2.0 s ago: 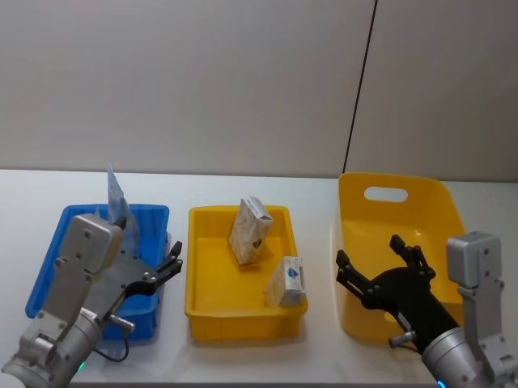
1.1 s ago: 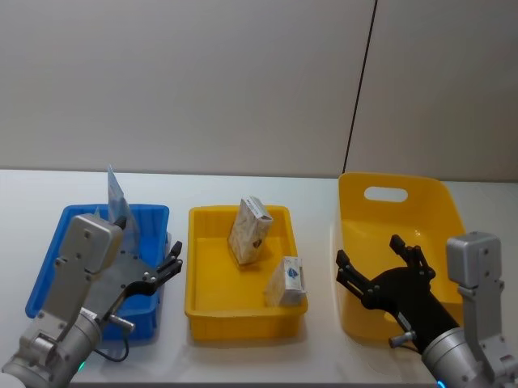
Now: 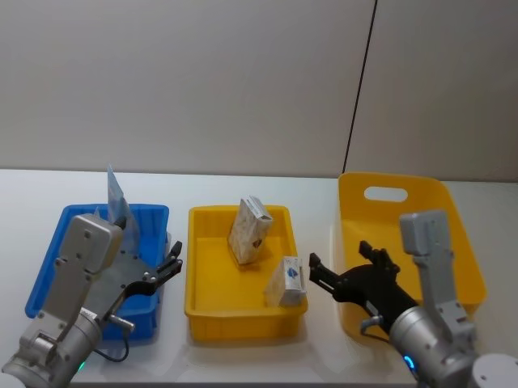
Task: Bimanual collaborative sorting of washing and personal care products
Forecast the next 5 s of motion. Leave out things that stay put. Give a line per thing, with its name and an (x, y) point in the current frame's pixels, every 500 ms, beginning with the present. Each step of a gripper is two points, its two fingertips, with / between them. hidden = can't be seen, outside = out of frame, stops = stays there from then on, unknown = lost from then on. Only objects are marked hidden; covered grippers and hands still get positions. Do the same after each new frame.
small beige and white carton: (286, 283) (286, 283) (286, 283) (284, 283) (279, 282) (273, 282) (276, 273) (294, 250) (311, 226) (345, 213) (401, 214)
robot's right gripper: (309, 257)/(358, 244) (280, 270)/(326, 258) (274, 277)/(319, 268) (267, 278)/(313, 270) (261, 278)/(296, 272) (264, 278)/(280, 275) (262, 276)/(277, 273) (263, 249)/(277, 246) (289, 209)/(301, 206) (345, 183)/(356, 180) (406, 186)/(418, 184)

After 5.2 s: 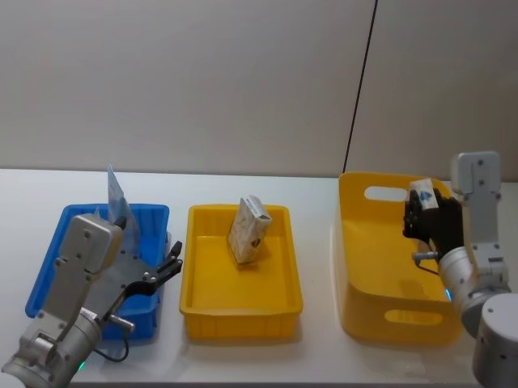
small beige and white carton: (423, 215) (382, 297) stops
light blue and white refill pouch: (100, 262) (100, 262) (100, 262) (100, 262) (100, 262) (100, 262) (100, 262) (97, 262) (94, 261) (100, 250) (116, 221)
robot's left gripper: (125, 220)/(178, 246) (125, 220)/(178, 246) (125, 220)/(178, 246) (107, 220)/(161, 244) (74, 226)/(130, 242) (71, 238)/(125, 250) (71, 245)/(122, 256) (74, 250)/(113, 259) (84, 255)/(102, 259) (89, 246)/(103, 249) (105, 207)/(119, 211)
robot's right gripper: (416, 194)/(431, 192) (403, 204)/(444, 199) (376, 202)/(428, 190) (345, 198)/(396, 180) (333, 198)/(383, 178) (329, 198)/(379, 177) stops

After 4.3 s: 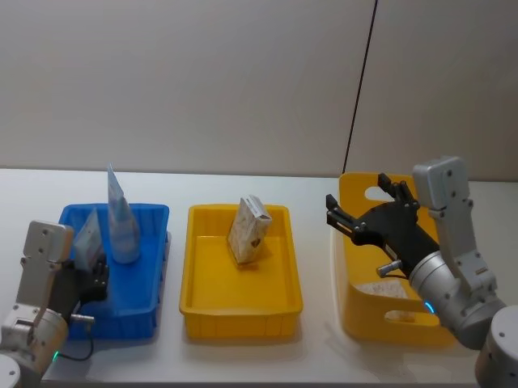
light blue and white refill pouch: (94, 262) (110, 233) (125, 204) (166, 185) (201, 174) (214, 170) (219, 169) stops
robot's left gripper: (86, 254)/(102, 257) (97, 223)/(111, 227) (122, 188)/(136, 193) (165, 171)/(178, 177) (201, 162)/(214, 169) (214, 159)/(227, 166) (218, 158)/(231, 165) stops
robot's right gripper: (328, 198)/(378, 177) (328, 198)/(378, 177) (328, 198)/(378, 177) (328, 198)/(378, 177) (328, 198)/(378, 177) (317, 201)/(365, 178) (286, 216)/(328, 186) (251, 230)/(287, 193) (233, 225)/(266, 188) (217, 224)/(248, 186) (207, 218)/(232, 187)

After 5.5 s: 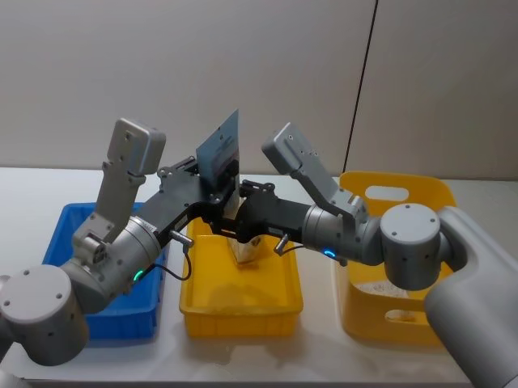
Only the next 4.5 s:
light blue and white refill pouch: (221, 170) (223, 165) (247, 157) (290, 150) (345, 150) (398, 162) (401, 209) (397, 237) stops
robot's left gripper: (218, 157)/(234, 165) (208, 150)/(246, 170) (203, 148)/(251, 174) stops
robot's right gripper: (201, 213)/(220, 189) (201, 207)/(221, 184) (224, 195)/(246, 176) (265, 183)/(290, 170) (317, 178)/(344, 171) (367, 192)/(396, 190) (386, 211)/(416, 210) (379, 216)/(426, 214) (384, 215)/(430, 213) (395, 203)/(443, 200)

